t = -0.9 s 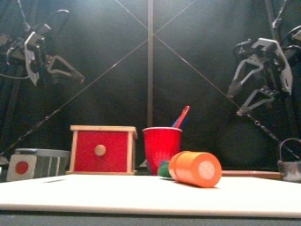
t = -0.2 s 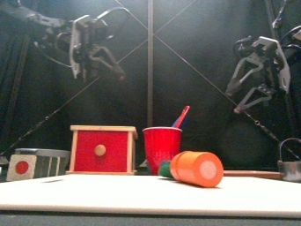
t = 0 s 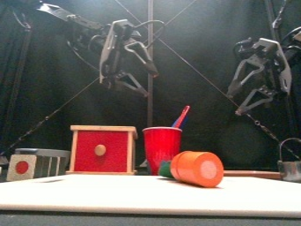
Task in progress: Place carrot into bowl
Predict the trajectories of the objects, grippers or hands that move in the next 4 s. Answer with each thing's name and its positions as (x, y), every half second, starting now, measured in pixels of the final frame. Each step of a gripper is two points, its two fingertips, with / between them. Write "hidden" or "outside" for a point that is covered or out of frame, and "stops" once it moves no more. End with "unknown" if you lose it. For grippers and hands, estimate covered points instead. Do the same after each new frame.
orange toy carrot: (194, 169) (194, 169) (194, 169) (194, 169) (188, 169) (175, 155) (119, 107) (61, 118) (52, 148)
left gripper: (147, 96)/(156, 76) (173, 118)/(195, 88) (178, 139)/(208, 113) (164, 148)/(203, 133) (158, 175)/(209, 165) (160, 167)/(195, 162) (107, 110)/(130, 110) (51, 119)/(69, 119) (40, 143)/(59, 137)
right gripper: (229, 97)/(237, 114) (238, 110)/(246, 125) (240, 113)/(248, 128) (244, 118)/(252, 132) (249, 124)/(257, 137) (255, 130)/(263, 142) (257, 132)/(266, 145) (256, 132)/(267, 145) (251, 130)/(264, 143)

